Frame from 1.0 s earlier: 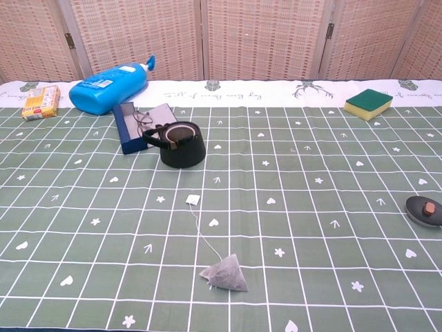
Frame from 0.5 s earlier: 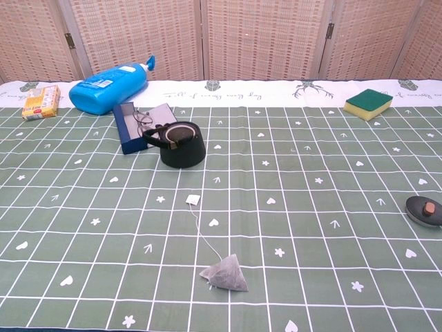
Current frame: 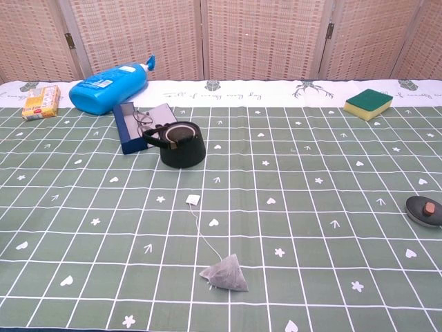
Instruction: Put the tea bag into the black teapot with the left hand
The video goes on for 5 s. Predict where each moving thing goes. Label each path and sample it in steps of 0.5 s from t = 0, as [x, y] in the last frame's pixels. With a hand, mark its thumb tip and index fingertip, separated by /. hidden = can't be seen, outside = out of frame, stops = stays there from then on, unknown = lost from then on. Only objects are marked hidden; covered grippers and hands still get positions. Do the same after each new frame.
tea bag: [226, 275] [226, 275] [226, 275] [226, 275] [226, 275] [226, 275] [226, 275] [226, 275] [226, 275] [223, 271] [218, 265]
left robot hand: outside [64, 193]/[89, 156] [112, 178]/[133, 145] [138, 188]/[159, 165] [161, 197]/[182, 176] [179, 204]/[199, 184] [185, 208]/[201, 193] [191, 206]/[200, 199] [190, 209]/[192, 202] [182, 199]/[182, 192] [175, 186]/[174, 180]

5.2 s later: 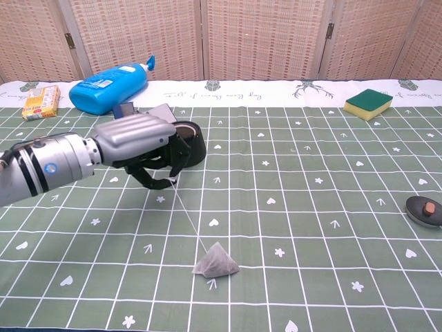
tea bag: [215, 262] [179, 201] [156, 154] [158, 130] [153, 123] [162, 119] [177, 121] [182, 130] [180, 134] stops
left robot hand: [173, 182]/[172, 176] [162, 116]/[160, 109] [164, 58]/[160, 51] [160, 55]/[157, 48] [169, 61]/[166, 54] [177, 57]/[175, 51] [185, 57]/[182, 50] [179, 82]/[177, 76] [164, 112]/[163, 106] [150, 133]/[158, 115] [127, 131]/[169, 67]

